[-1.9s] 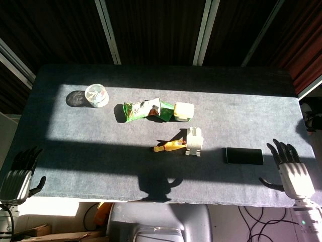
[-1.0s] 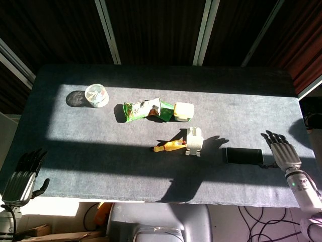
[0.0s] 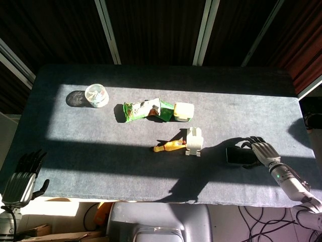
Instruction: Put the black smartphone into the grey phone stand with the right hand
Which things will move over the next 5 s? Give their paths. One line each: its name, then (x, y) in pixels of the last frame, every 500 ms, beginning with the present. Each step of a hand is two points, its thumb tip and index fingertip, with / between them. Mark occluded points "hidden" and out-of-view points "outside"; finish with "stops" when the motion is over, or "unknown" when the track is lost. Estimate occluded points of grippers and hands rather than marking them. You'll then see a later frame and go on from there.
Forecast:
black smartphone: (245, 156) (245, 157) (245, 156) (245, 157) (246, 157) (247, 157) (248, 154) (246, 145) (233, 136) (213, 129) (208, 135)
left robot hand: (48, 180)/(46, 153) (50, 181)/(49, 154) (54, 183)/(55, 156) (53, 183)/(54, 156) (53, 184)/(54, 156) (53, 184)/(53, 157) (52, 184)/(53, 157) (51, 184)/(52, 157) stops
right robot hand: (243, 166)/(242, 146) (242, 166)/(241, 147) (242, 166)/(242, 147) (242, 166)/(242, 147) (243, 167)/(244, 148) (244, 167)/(245, 148) (243, 164)/(245, 145) (242, 156)/(239, 138) (233, 148)/(221, 134) (214, 142)/(198, 133) (212, 147)/(195, 137)

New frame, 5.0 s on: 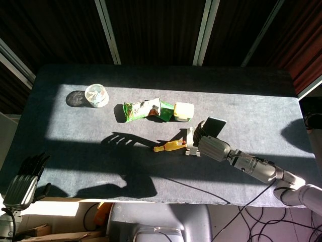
black smartphone: (208, 135) (205, 138) (201, 140) (199, 141) (199, 141) (198, 141) (198, 140) (198, 139) (196, 139) (194, 138) (193, 138)
right robot hand: (212, 147)/(195, 137) (208, 149)/(192, 139) (205, 150)/(189, 141) (203, 151)/(187, 141) (203, 152)/(187, 142) (202, 152)/(186, 142) (202, 151)/(186, 141) (201, 150)/(184, 141) (200, 149)/(178, 141) (200, 149)/(174, 140) (199, 152)/(174, 140)

